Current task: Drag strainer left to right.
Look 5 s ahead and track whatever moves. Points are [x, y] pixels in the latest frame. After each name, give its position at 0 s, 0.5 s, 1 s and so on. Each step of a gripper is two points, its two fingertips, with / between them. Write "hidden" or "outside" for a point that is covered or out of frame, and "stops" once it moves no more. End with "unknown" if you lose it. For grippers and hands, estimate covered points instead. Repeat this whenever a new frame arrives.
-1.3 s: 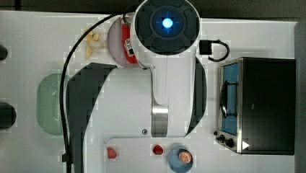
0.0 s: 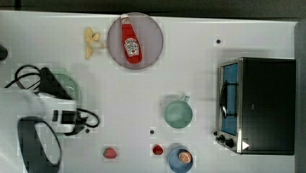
green oval strainer: [59, 104] [59, 104] [59, 104] [63, 104] [65, 102] [69, 101] [81, 100] [104, 98] [126, 95] [137, 98] [140, 98]
gripper: [79, 118]/[61, 95] [50, 122]/[41, 98] [63, 123]/[60, 101] [79, 114]/[79, 95] [83, 110]/[83, 91] [83, 117]/[83, 98] [98, 112]/[100, 93] [120, 111]/[122, 92] [141, 108]/[143, 89] [150, 110]/[150, 91] [156, 107]/[154, 88]

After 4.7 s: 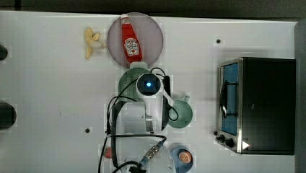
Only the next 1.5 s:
gripper: [154, 109]/[154, 90] [150, 101]/[146, 82] [150, 90]/[136, 69] [179, 67]/[155, 46]

